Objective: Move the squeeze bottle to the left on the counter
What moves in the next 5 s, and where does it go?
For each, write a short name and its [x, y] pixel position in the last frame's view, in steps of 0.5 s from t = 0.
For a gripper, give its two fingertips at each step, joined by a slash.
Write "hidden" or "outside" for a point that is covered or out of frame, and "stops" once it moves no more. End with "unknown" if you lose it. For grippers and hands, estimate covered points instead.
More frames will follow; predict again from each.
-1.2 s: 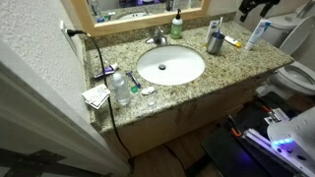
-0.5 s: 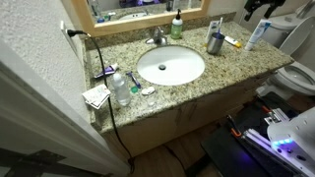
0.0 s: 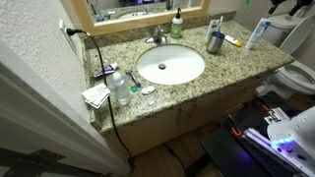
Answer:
white and blue squeeze tube: [257, 34] [257, 34] [257, 34] [257, 34] [257, 34] [257, 34] [257, 34] [257, 34] [259, 31] [264, 22] [270, 14]
gripper: [289, 15]/[270, 14] [301, 25]/[281, 21] [306, 25]/[286, 19] [313, 27]/[295, 20] [305, 22]/[289, 13] [293, 21]/[278, 14] [279, 21]/[267, 15] [270, 29]/[258, 23] [267, 29]/[261, 25] [265, 27]/[264, 27] [279, 6]/[278, 5]

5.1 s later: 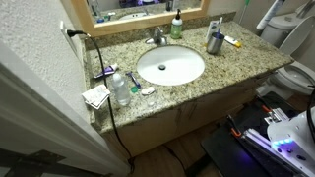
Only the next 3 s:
white and blue squeeze tube: [270, 13] [261, 5] [245, 5] [231, 8] [224, 17] [219, 25] [218, 26]
gripper: [283, 1]/[282, 0] outside outside outside [232, 7]/[231, 7] [222, 19]/[222, 18] [225, 20]/[222, 18]

